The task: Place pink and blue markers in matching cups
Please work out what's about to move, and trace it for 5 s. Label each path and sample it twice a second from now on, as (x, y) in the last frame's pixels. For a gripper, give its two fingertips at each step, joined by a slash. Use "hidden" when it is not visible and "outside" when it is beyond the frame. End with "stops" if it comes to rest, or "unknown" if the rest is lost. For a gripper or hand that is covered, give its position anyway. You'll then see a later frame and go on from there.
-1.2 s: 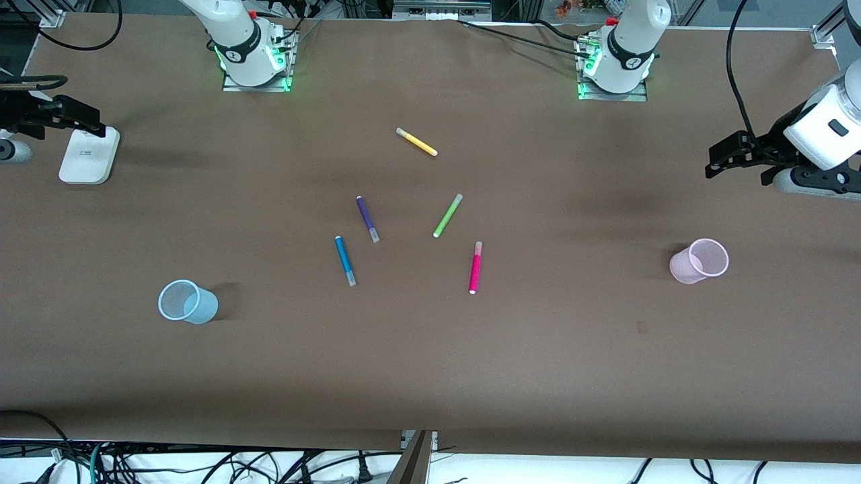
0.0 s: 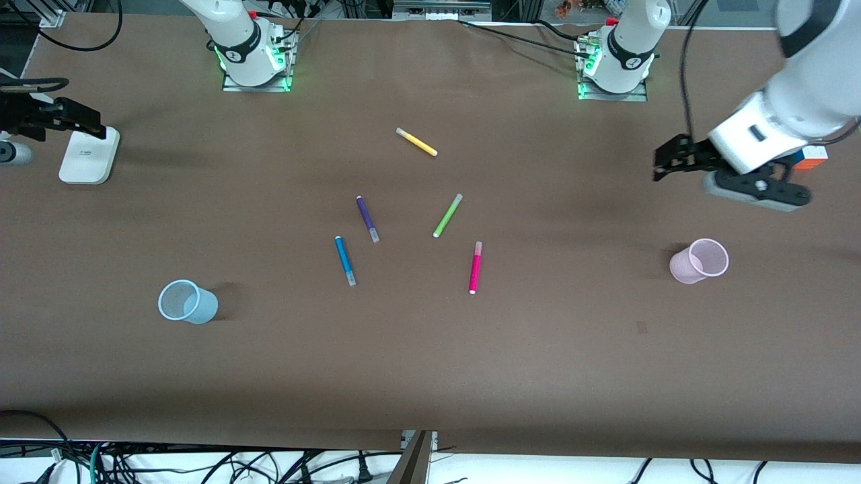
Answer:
blue marker: (344, 261) (344, 261) (344, 261) (344, 261) (344, 261) (344, 261) (344, 261) hidden hidden (250, 289) (229, 292)
robot's left gripper: (658, 177)/(708, 189) (548, 226)/(591, 233) (487, 249)/(525, 254) (469, 255)/(504, 260) (463, 257)/(496, 262) (473, 259)/(482, 260) (492, 255)/(499, 256) (566, 210)/(574, 212) (638, 186)/(647, 190) (715, 219)/(723, 224) (734, 240)/(742, 245)
robot's right gripper: (45, 136)/(101, 134) (83, 182)/(134, 180) (179, 240)/(223, 230) (263, 265)/(300, 252) (305, 273)/(339, 257) (320, 280)/(352, 265) (327, 280)/(359, 266) (341, 277)/(350, 273) (330, 288)/(336, 285) (270, 301)/(276, 296) (224, 303)/(228, 296)

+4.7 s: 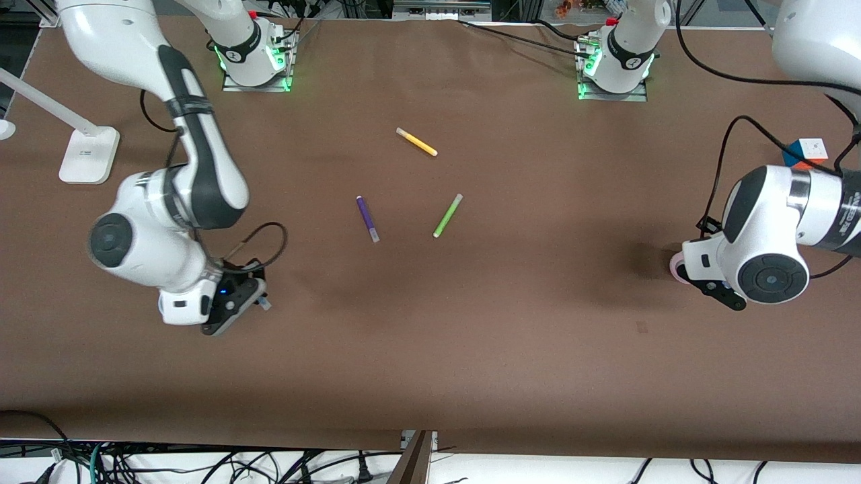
blue marker: (250, 289) (215, 294) (192, 298) stops
robot's left gripper: (722, 229)/(730, 234) (739, 242)/(746, 247) (733, 241)/(740, 246) (723, 237)/(737, 246) (705, 238)/(744, 261) (673, 231)/(721, 247) (669, 205)/(722, 214) (682, 199)/(735, 205) (685, 184)/(737, 189) stops
robot's right gripper: (256, 301)/(262, 295) (212, 302)/(216, 295) (204, 303)/(207, 295) (199, 302)/(201, 294) (196, 303)/(198, 296) (191, 304)/(194, 297) (191, 305)/(194, 297) (169, 324)/(185, 287) (162, 316)/(184, 277) (131, 273)/(167, 246) (107, 194)/(154, 188)

